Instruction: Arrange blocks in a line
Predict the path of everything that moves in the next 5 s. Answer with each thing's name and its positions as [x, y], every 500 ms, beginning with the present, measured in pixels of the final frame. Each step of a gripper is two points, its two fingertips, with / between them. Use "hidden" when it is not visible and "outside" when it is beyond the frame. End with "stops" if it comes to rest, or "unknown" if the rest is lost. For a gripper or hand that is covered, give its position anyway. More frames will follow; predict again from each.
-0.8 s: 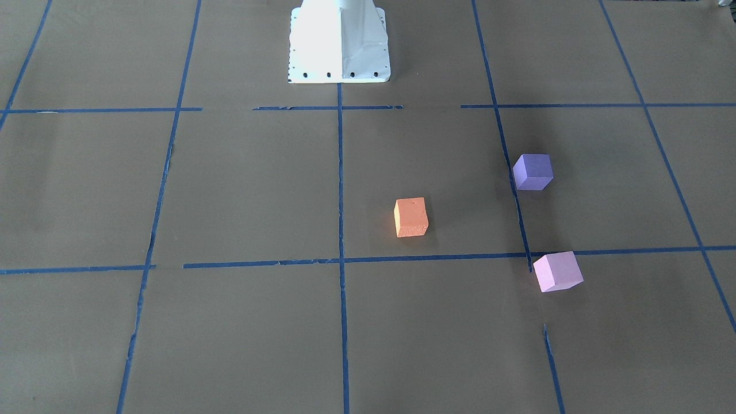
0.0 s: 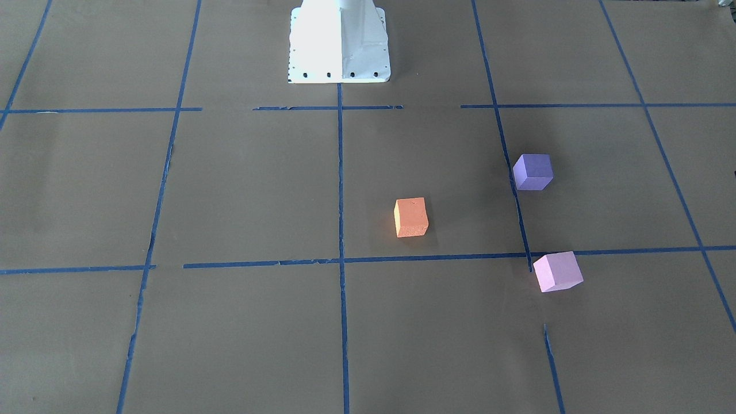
orange block: [411, 217] [411, 217] [411, 217] [411, 217] [411, 217] [411, 217] [440, 220] [479, 223] [519, 227] [538, 227] [546, 225]
robot's left gripper: outside [640, 217]/[595, 205] [487, 214]/[445, 211] [438, 213]/[397, 216] [423, 209]/[384, 212] [426, 211]/[387, 215] [426, 215]/[390, 218] [425, 216]/[402, 218] [513, 224]/[489, 223] [553, 227]/[529, 226] [558, 227]/[532, 226]

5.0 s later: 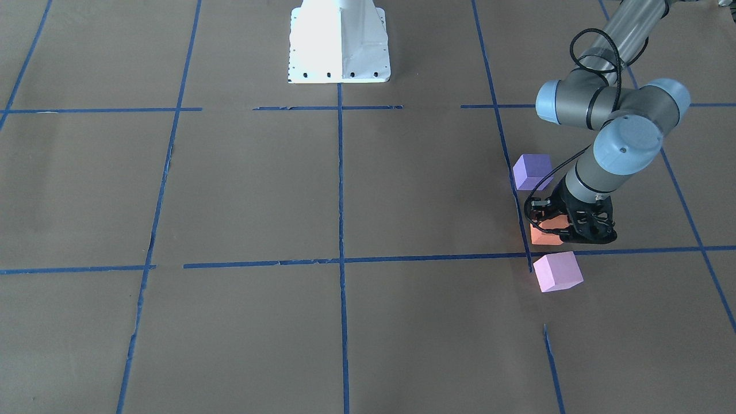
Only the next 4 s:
robot's left gripper: [557, 227]/[533, 226] [570, 223]/[530, 221] [674, 219]/[623, 214] outside outside outside stops

